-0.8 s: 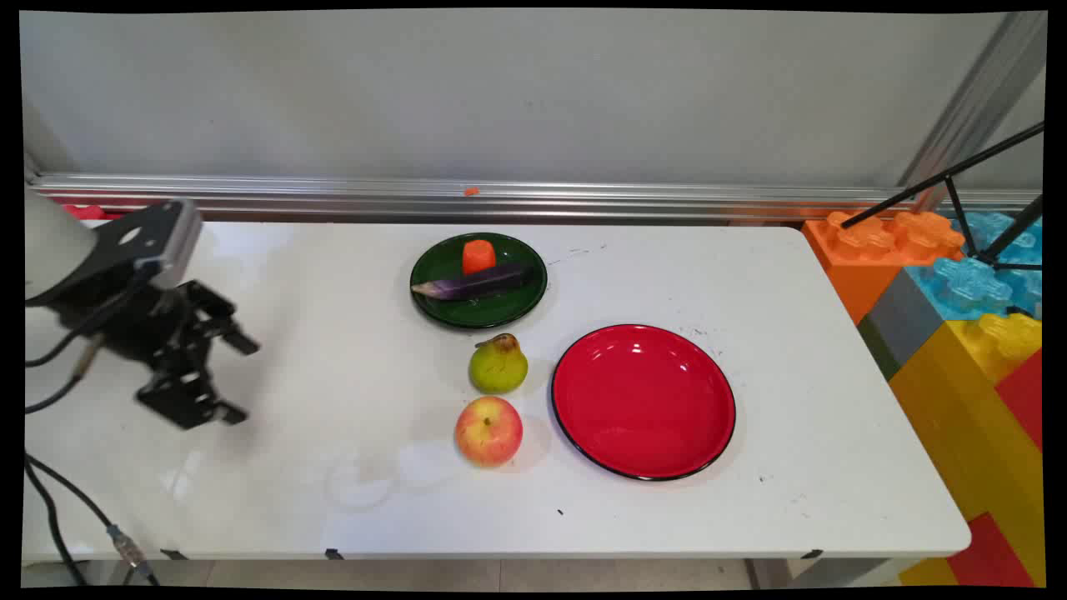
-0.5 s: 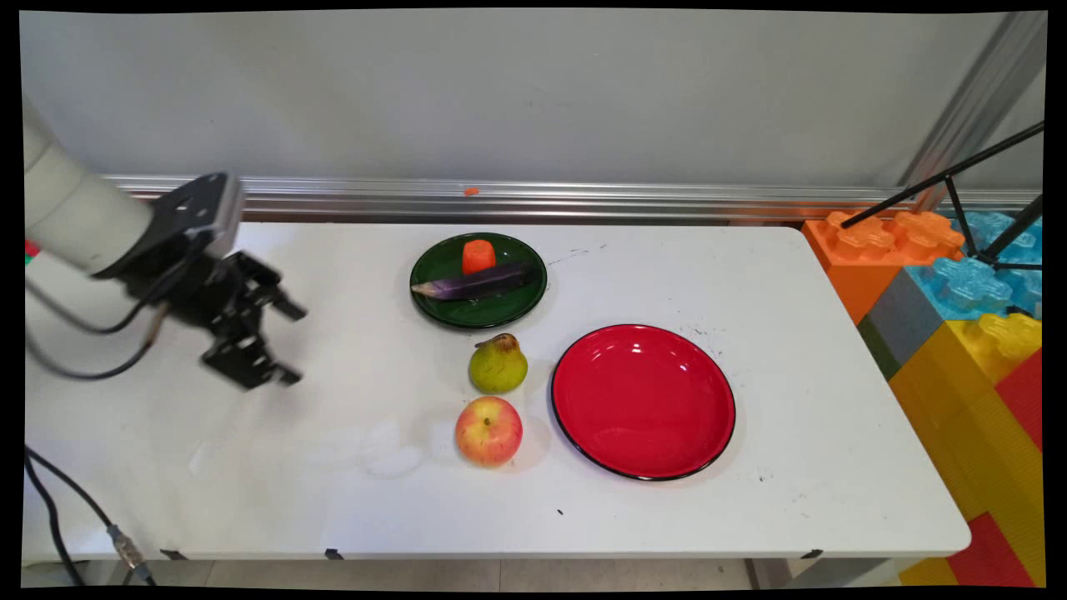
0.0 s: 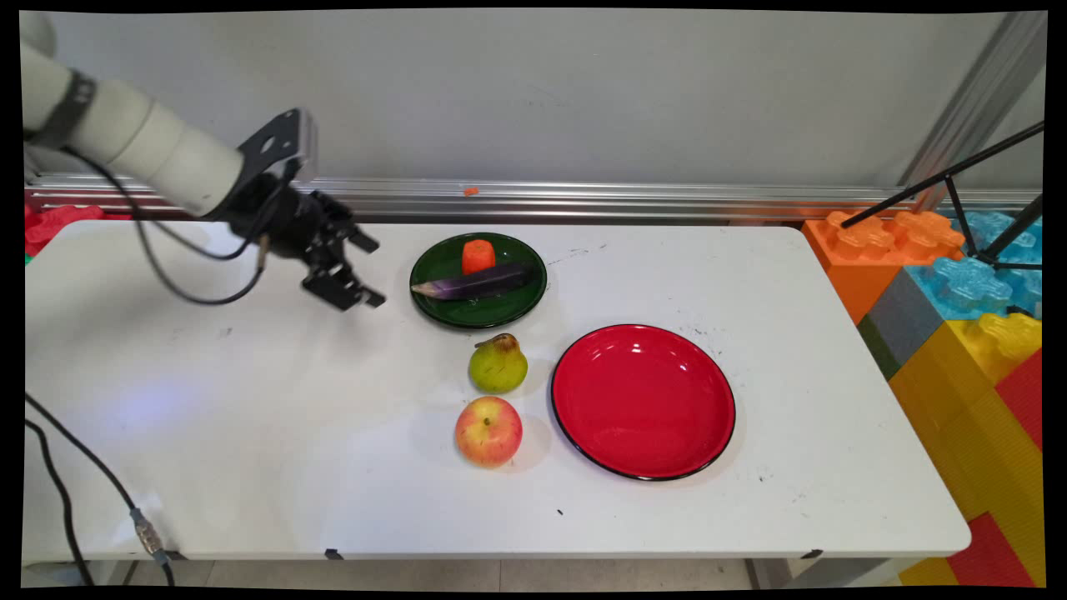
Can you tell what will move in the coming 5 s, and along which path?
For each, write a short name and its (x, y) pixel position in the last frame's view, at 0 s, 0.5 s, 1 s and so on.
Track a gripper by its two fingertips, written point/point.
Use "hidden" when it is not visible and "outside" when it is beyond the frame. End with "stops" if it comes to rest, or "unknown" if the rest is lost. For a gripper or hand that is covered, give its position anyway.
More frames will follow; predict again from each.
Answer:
orange carrot chunk: (478, 258) (478, 258) (478, 258) (478, 258) (478, 258) (478, 258) (478, 258) (478, 257) (482, 235) (480, 211) (452, 224)
black robot gripper: (382, 302)/(375, 248) (411, 277)/(407, 229) (440, 252)/(438, 210) (449, 258)/(446, 220) (458, 258)/(455, 223) (465, 261)/(462, 226) (470, 262)/(468, 234) (473, 259)/(472, 239) (477, 237)/(476, 220) (473, 213)/(473, 197) (443, 225)/(447, 207)

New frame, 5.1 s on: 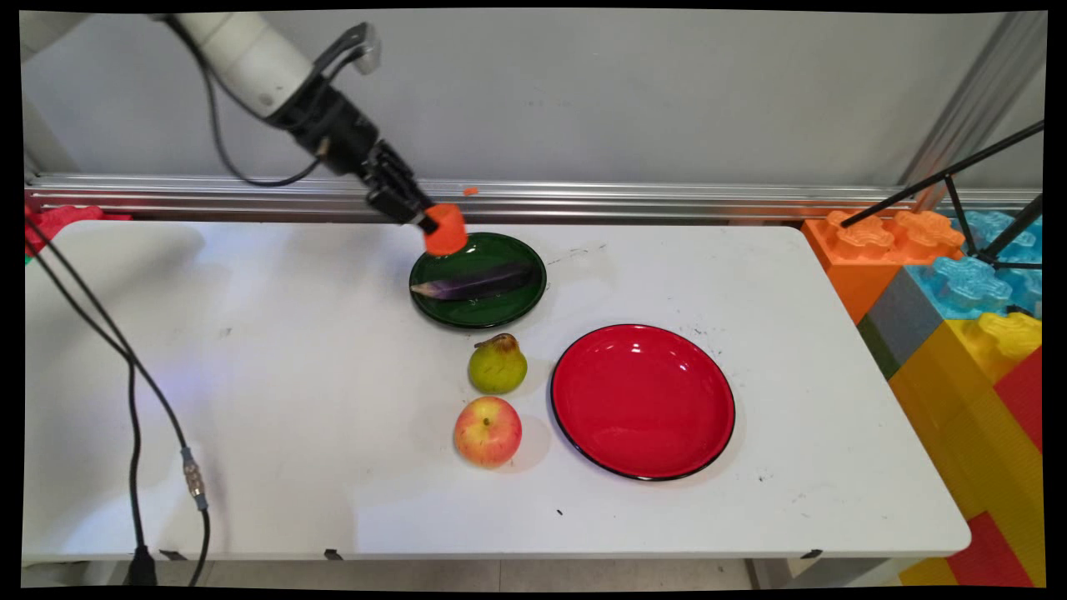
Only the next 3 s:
orange carrot chunk: (443, 230) (394, 296) (369, 359) (379, 418) (388, 464) (394, 471) (397, 475)
black robot gripper: (433, 230)/(438, 212) (378, 297)/(391, 272) (349, 361)/(367, 331) (358, 422)/(379, 389) (366, 469)/(392, 431) (371, 478)/(404, 431) (373, 483)/(412, 430)

